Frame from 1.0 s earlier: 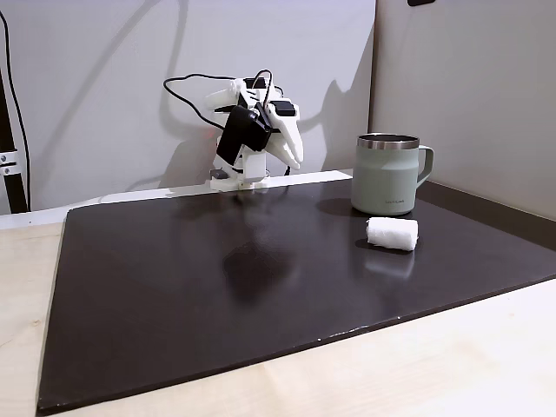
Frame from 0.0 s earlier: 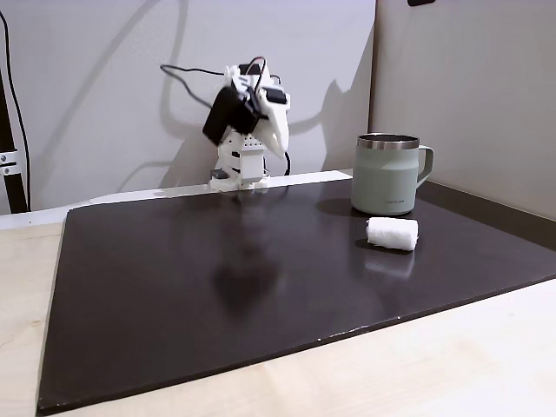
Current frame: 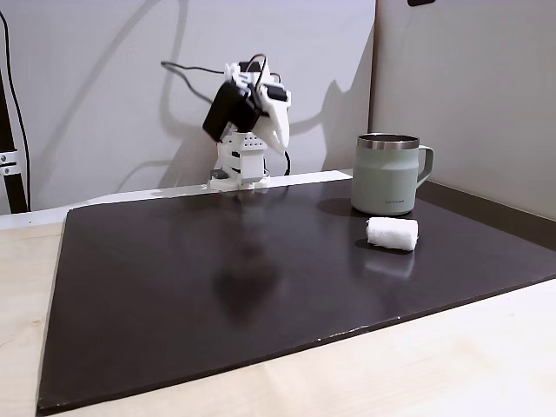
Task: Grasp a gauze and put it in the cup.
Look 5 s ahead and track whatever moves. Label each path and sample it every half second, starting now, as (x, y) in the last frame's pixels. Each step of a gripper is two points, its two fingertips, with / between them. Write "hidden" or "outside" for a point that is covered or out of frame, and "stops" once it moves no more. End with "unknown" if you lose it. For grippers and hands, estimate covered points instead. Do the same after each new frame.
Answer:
white gauze roll: (392, 234) (392, 234) (392, 234) (392, 234) (392, 234) (393, 233) (393, 233) (391, 233) (382, 231) (386, 180) (381, 87)
white robot gripper: (282, 155)/(286, 149) (280, 132)/(292, 125) (279, 141)/(311, 136) (297, 162)/(342, 160) (328, 182)/(365, 178) (352, 210)/(384, 202) (376, 238)/(402, 226) (380, 245)/(398, 231) (371, 243)/(388, 230) (374, 193)/(392, 177) (371, 103)/(386, 85)

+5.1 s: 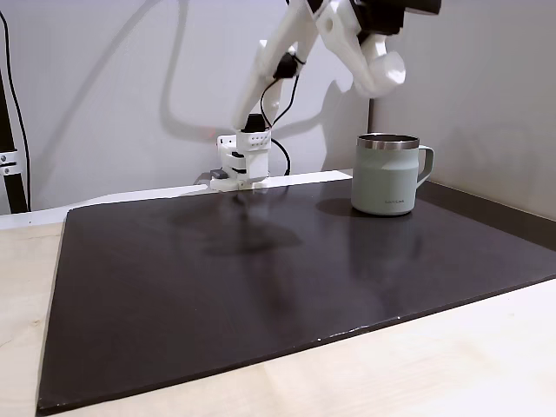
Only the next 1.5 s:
white gauze roll: (380, 75) (376, 89) (380, 101) (384, 114)
white robot gripper: (370, 90)/(385, 72) (367, 103)/(381, 87) (372, 114)/(385, 100) (377, 126)/(390, 113)

